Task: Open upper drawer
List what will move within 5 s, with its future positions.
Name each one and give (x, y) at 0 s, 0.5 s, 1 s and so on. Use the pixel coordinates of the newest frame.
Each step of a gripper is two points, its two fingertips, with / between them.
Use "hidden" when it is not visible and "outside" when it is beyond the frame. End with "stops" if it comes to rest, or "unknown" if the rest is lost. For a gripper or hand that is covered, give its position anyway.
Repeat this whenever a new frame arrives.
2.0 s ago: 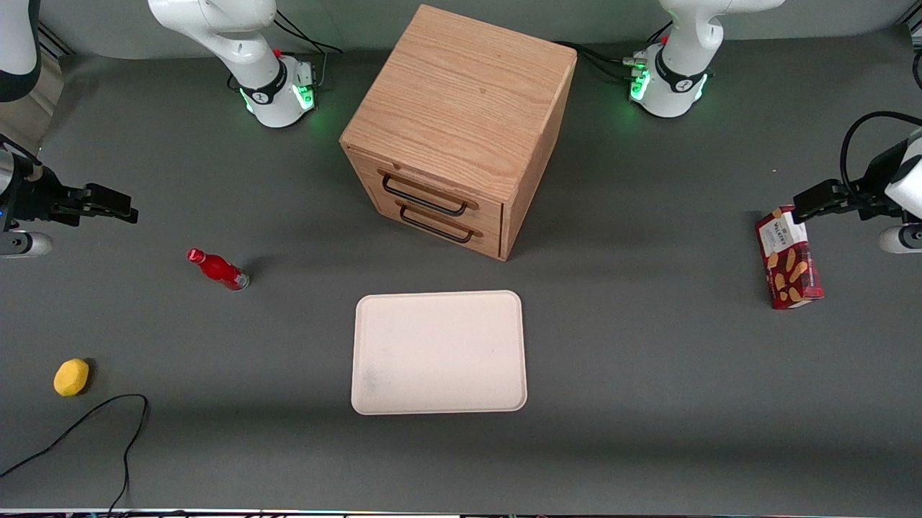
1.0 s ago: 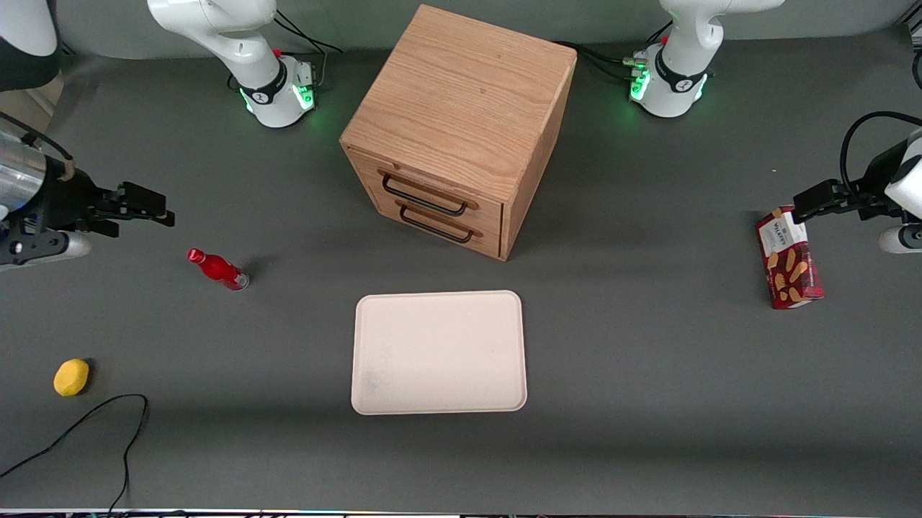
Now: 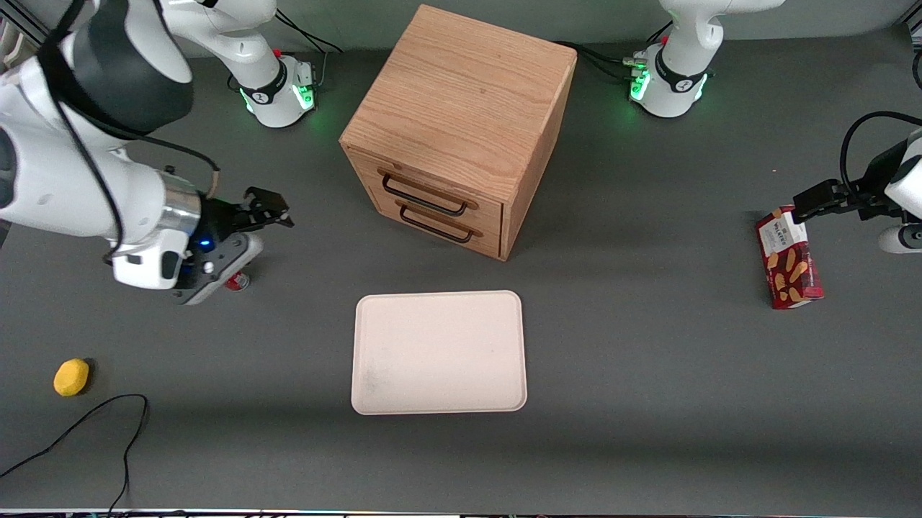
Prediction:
gripper: (248, 258)/(289, 223) (306, 266)/(334, 223) (355, 258)/(375, 213) (388, 250)/(406, 204) (398, 246)/(415, 203) (398, 232)/(415, 190) (401, 228)/(418, 187) (405, 232)/(423, 191) (407, 235)/(425, 196) stops

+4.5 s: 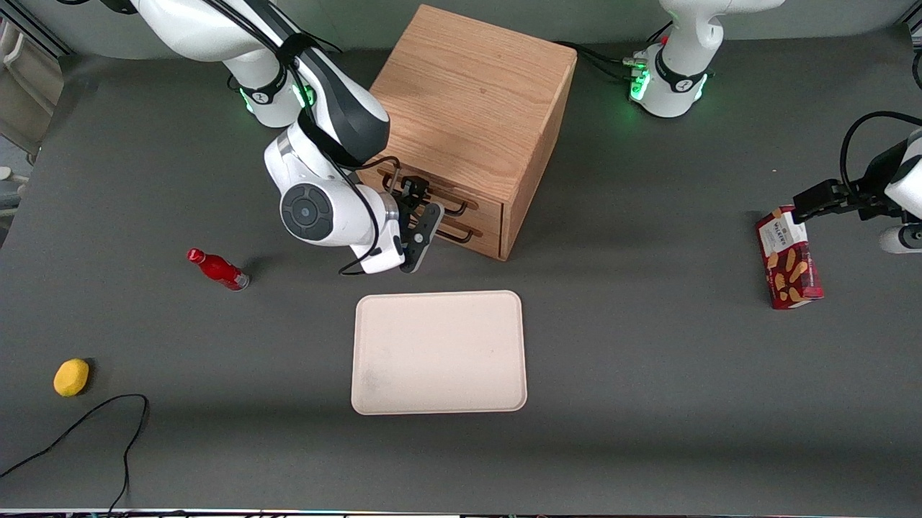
wooden upper drawer with black handle: (455, 124) (455, 125) (450, 135) (446, 144) (441, 155) (435, 165) (430, 175) (426, 185) (421, 197) (416, 207) (412, 213)
gripper: (407, 237)/(426, 197) (407, 239)/(425, 200) (399, 251)/(418, 212) (398, 260)/(418, 221) (394, 271)/(415, 232) (384, 281)/(405, 242) (379, 292)/(400, 253) (375, 303)/(397, 264) (366, 314)/(388, 275) (355, 324)/(378, 285) (351, 331)/(374, 292)

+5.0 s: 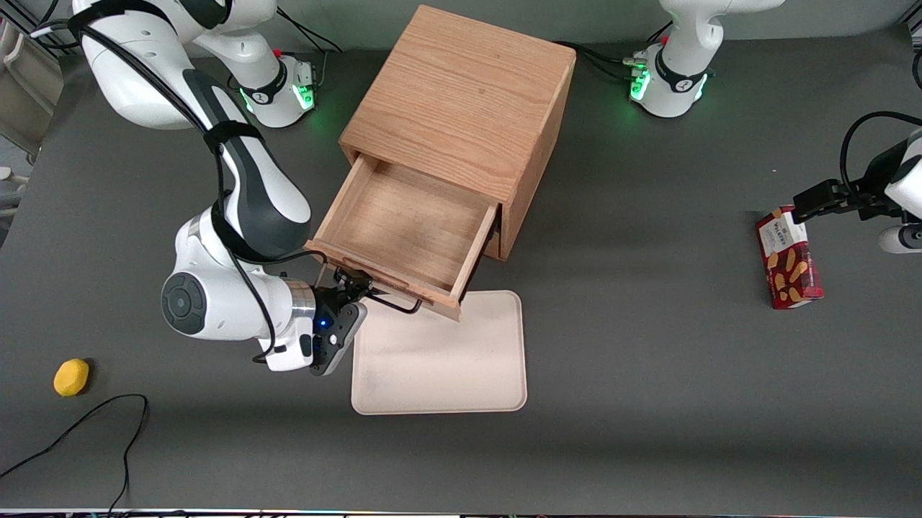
wooden upper drawer with black handle: (412, 213) (409, 221) (405, 228) (402, 234) (402, 235) (401, 238) stops
gripper: (351, 332)/(374, 293) (347, 340)/(371, 302) (340, 348)/(365, 309) (333, 352)/(358, 315) (333, 355)/(359, 317) (333, 362)/(359, 323) (334, 367)/(361, 329) (330, 368)/(357, 329) (304, 363)/(331, 323) (221, 329)/(258, 292) (181, 267)/(227, 238)

